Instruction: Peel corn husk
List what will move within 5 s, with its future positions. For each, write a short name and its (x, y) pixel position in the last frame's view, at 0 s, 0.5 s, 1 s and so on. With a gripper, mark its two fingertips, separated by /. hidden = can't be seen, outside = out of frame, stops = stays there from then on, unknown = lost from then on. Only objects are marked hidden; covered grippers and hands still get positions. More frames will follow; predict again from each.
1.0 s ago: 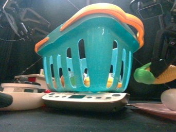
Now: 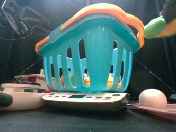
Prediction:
left gripper: (50, 22)/(51, 32) (65, 12)/(62, 26) (77, 9)/(71, 25) (84, 11)/(77, 24) (88, 13)/(81, 22) (91, 13)/(86, 20) (89, 14)/(85, 21) (88, 15)/(83, 21) (86, 15)/(83, 22) (83, 17)/(80, 23) (81, 17)/(78, 23)
right gripper: (168, 23)/(164, 31) (129, 13)/(131, 24) (106, 10)/(111, 22) (100, 12)/(105, 22) (97, 13)/(102, 22) (97, 13)/(102, 21) stops

